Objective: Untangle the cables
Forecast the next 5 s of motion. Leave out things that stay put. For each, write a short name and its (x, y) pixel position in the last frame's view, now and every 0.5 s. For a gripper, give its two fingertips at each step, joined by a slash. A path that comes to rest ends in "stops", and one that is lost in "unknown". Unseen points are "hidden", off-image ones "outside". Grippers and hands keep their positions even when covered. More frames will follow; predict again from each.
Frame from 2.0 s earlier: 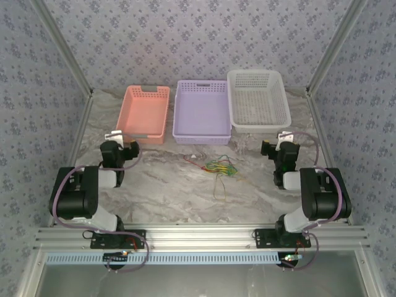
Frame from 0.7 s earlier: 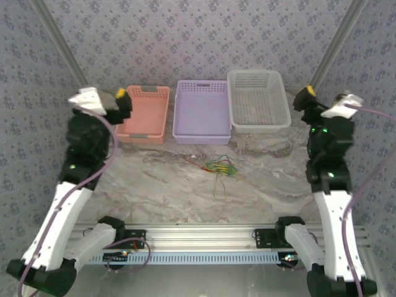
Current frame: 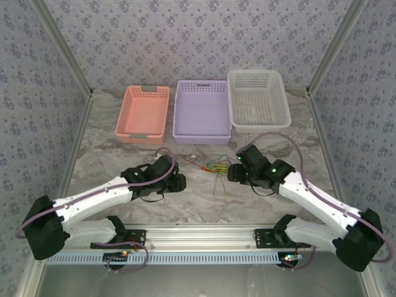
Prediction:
green cable: (224, 165) (224, 165) (224, 165) (222, 164) (221, 163) (222, 164) (222, 162) (221, 167) (224, 163) (218, 167) (213, 165)
red cable: (207, 167) (207, 167) (207, 167) (205, 165) (196, 159) (189, 162) (182, 165) (173, 168) (168, 170) (165, 172) (163, 173)
yellow and green cable bundle: (220, 170) (220, 170) (220, 170) (217, 169) (209, 165) (201, 167) (193, 170) (183, 177) (178, 177) stops
robot's left gripper: (172, 182)/(183, 182) (185, 175)/(197, 172) (199, 170)/(210, 165) (204, 168)/(204, 168) (192, 160)/(192, 159) (184, 162)/(184, 162) (175, 164)/(175, 164) (163, 171)/(163, 171) (158, 171)/(161, 171) (161, 161)/(171, 158) (184, 159)/(194, 155)
robot's right gripper: (231, 174)/(244, 176) (229, 170)/(239, 172) (222, 165)/(235, 168) (228, 167)/(229, 167) (237, 160)/(238, 160) (246, 155)/(247, 155) (242, 156)/(242, 156) (237, 165)/(238, 165) (241, 159)/(241, 160) (235, 165)/(235, 165) (223, 159)/(224, 159)

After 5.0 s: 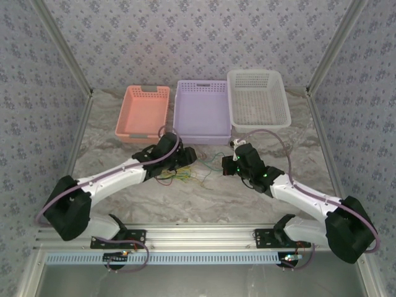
green cable: (213, 165) (212, 163) (210, 159) (207, 155) (207, 157) (207, 157) (207, 157) (208, 156) (214, 151) (222, 146) (229, 146)
robot's left gripper: (184, 159)/(194, 155) (194, 156)/(195, 155) (190, 146)/(190, 146) (189, 140)/(189, 140) (189, 143)/(189, 143) (190, 143)/(190, 143) (190, 144)/(190, 144) (190, 145)/(190, 145) (192, 156)/(192, 156) (192, 155)/(192, 155) (195, 154)/(195, 154)
robot's right gripper: (223, 159)/(224, 159) (222, 159)/(222, 159) (221, 161)/(231, 160) (227, 158)/(236, 159) (211, 167)/(224, 159) (200, 167)/(210, 149) (194, 158)/(198, 146) (204, 144)/(205, 144) (241, 117)/(241, 117) (258, 120)/(258, 120) (259, 116)/(260, 116)

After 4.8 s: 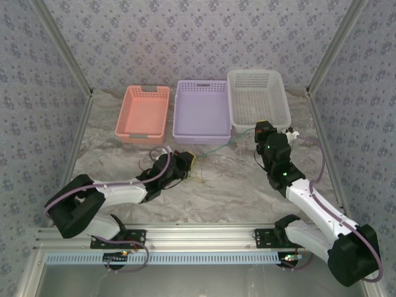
green cable: (225, 145) (234, 148) (242, 153) (247, 156) (247, 156) (250, 154) (255, 152) (259, 151) (253, 155) (251, 159) (245, 156)
robot's left gripper: (193, 155)/(193, 155) (188, 162)/(192, 151) (181, 148)/(191, 140) (209, 173)/(221, 174) (213, 177)/(229, 184) (215, 165)/(228, 170) (198, 167)/(198, 167) (189, 161)/(205, 162) (205, 147)/(223, 152) (216, 161)/(228, 171) (221, 166)/(223, 168)
robot's right gripper: (261, 121)/(261, 121) (258, 106)/(259, 106) (258, 108)/(258, 108) (256, 113)/(257, 113) (258, 112)/(258, 112) (259, 114)/(259, 114) (280, 110)/(280, 110) (280, 108)/(281, 109) (263, 110)/(264, 110) (250, 113)/(251, 113) (249, 113)/(249, 112)

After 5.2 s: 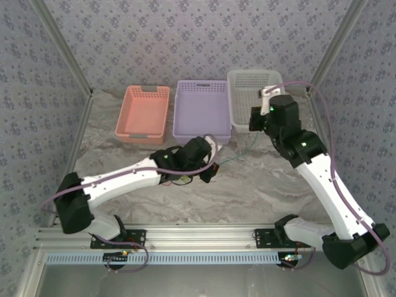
green cable: (241, 154) (245, 132) (252, 121) (244, 148) (245, 143) (253, 114) (238, 99) (226, 103) (239, 106) (247, 114) (248, 116)
robot's left gripper: (216, 168)/(216, 168) (216, 158)/(216, 158) (207, 155)/(214, 155) (180, 121)/(195, 126) (195, 145)/(209, 151) (163, 152)/(179, 153) (158, 155)/(173, 155) (133, 151)/(146, 145) (137, 152)/(149, 147) (139, 153)/(151, 148) (147, 161)/(159, 156)
robot's right gripper: (255, 108)/(256, 108) (279, 97)/(279, 97) (278, 82)/(278, 82) (250, 98)/(251, 98) (246, 100)/(247, 100) (288, 85)/(288, 85) (282, 92)/(282, 93) (254, 97)/(254, 97) (276, 101)/(276, 101) (276, 102)/(274, 117) (240, 102)/(252, 112)

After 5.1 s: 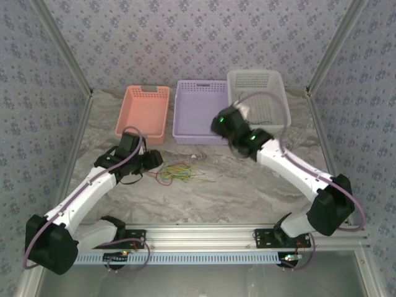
red cable: (161, 173) (161, 173) (164, 171) (167, 170) (170, 168) (170, 167) (168, 162) (165, 156) (162, 150) (162, 146) (164, 145)
yellow and green cable bundle: (178, 173) (178, 173) (181, 172) (185, 172) (188, 172) (189, 170) (193, 167) (198, 163) (203, 160) (206, 162) (208, 167)
robot's left gripper: (148, 164)/(159, 159) (141, 182)/(152, 176) (140, 178)/(150, 168) (142, 177)/(149, 169) (151, 167)/(161, 157) (154, 163)/(164, 152) (160, 153)/(161, 151) (142, 133)/(142, 133) (118, 129)/(118, 129) (103, 128)/(103, 128) (107, 128)/(107, 128)
robot's right gripper: (219, 121)/(233, 126) (190, 173)/(203, 166) (178, 169)/(190, 160) (182, 170)/(182, 169) (192, 170)/(193, 169) (193, 164)/(193, 163) (195, 166)/(196, 166) (201, 160)/(202, 159) (209, 156)/(209, 156) (213, 157)/(214, 156) (212, 161)/(212, 160)

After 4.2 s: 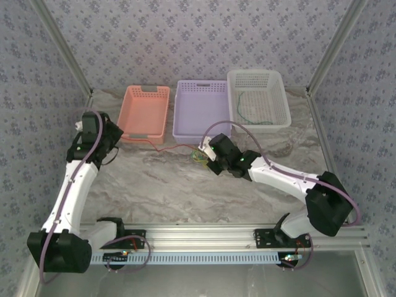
red cable: (160, 147) (163, 146) (166, 144) (167, 140) (163, 132) (153, 137) (156, 135) (158, 139) (166, 132) (186, 122) (187, 122)
yellow and green cable bundle: (205, 158) (207, 164) (208, 169) (210, 174) stops
robot's left gripper: (114, 131)/(114, 131) (99, 132)/(99, 132) (126, 127)/(126, 127) (138, 109)/(138, 109) (145, 100)/(145, 100) (146, 100)/(146, 100) (148, 101)/(148, 101) (151, 102)/(151, 102) (135, 107)/(146, 101) (174, 149)/(187, 154) (182, 138)/(198, 145)
robot's right gripper: (212, 157)/(212, 156) (213, 157)/(213, 156) (213, 169)/(215, 165) (207, 163)/(217, 151) (175, 141)/(186, 127) (165, 133)/(175, 121) (169, 138)/(180, 125) (162, 129)/(162, 129) (171, 122)/(172, 122) (191, 110)/(191, 110) (190, 119)/(190, 119)

